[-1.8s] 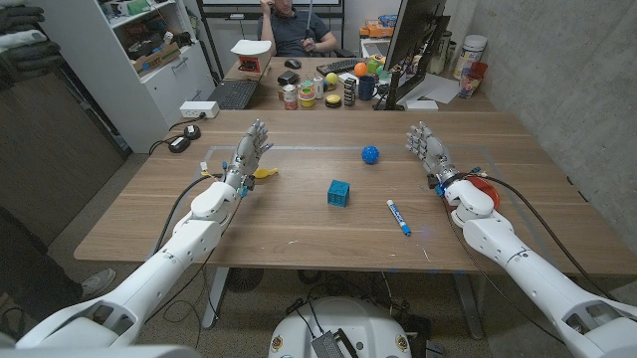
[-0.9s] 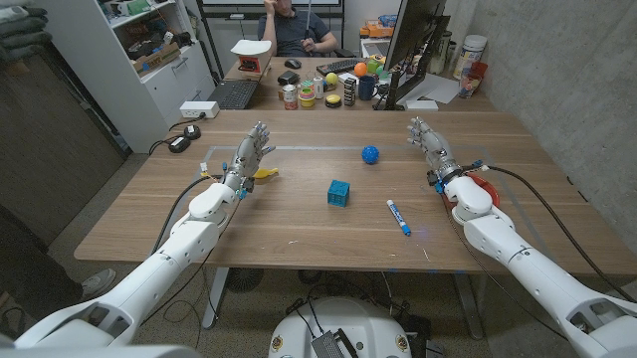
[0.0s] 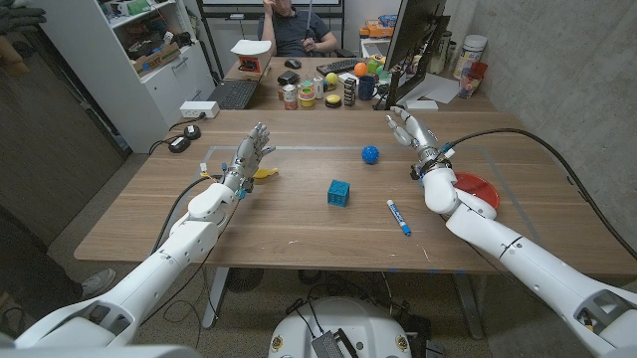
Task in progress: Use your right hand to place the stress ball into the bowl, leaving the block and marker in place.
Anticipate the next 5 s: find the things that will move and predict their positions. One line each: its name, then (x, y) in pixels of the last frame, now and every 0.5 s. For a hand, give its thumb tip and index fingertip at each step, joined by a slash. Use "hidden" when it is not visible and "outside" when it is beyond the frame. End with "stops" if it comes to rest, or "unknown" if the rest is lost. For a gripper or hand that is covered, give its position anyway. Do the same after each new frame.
right robot hand: (387, 115)/(391, 107) (369, 113)/(379, 94) (359, 122)/(371, 101) (352, 130)/(366, 107) (355, 139)/(368, 117) (359, 148)/(371, 127) (361, 156)/(373, 137) (361, 159)/(371, 143) (361, 157)/(371, 145) (359, 155)/(368, 144) (357, 148)/(365, 137)

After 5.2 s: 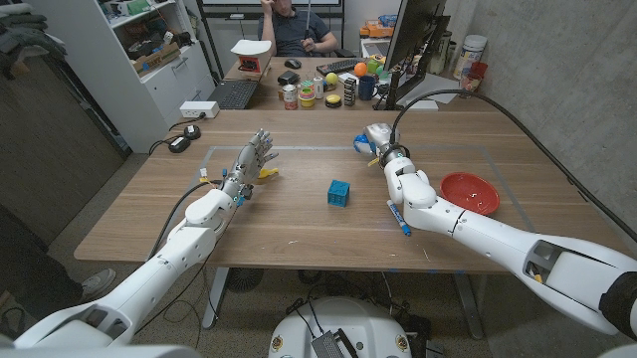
blue stress ball: (362, 142) (363, 132) (372, 125) (385, 123) (395, 130) (411, 138) (428, 145) (446, 152) (463, 160) (474, 168) (474, 176)
right robot hand: (355, 143)/(364, 132) (355, 133)/(363, 121) (364, 124)/(374, 114) (378, 123)/(386, 111) (388, 132)/(397, 118) (404, 140)/(412, 125) (420, 147)/(428, 132) (438, 154)/(445, 139) (455, 162)/(462, 146) (466, 170)/(473, 153) (467, 178)/(473, 162)

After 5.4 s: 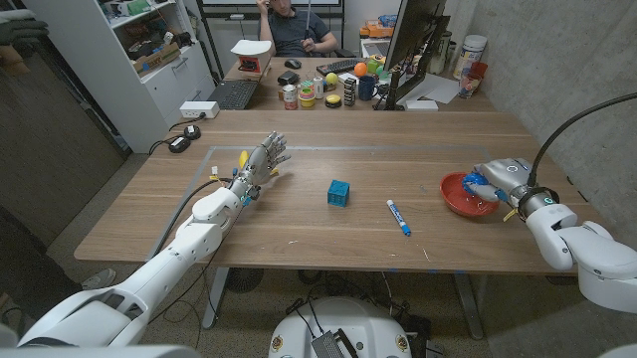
blue stress ball: (474, 183) (466, 185) (462, 187) stops
right robot hand: (468, 185)/(474, 168) (461, 187)/(467, 171) (457, 190)/(462, 172) (455, 189)/(461, 171) (453, 187)/(461, 170) (451, 185)/(462, 169) (454, 178)/(465, 162) (458, 169)/(469, 153) (461, 159)/(473, 144) (460, 148)/(473, 132) (458, 139)/(472, 120)

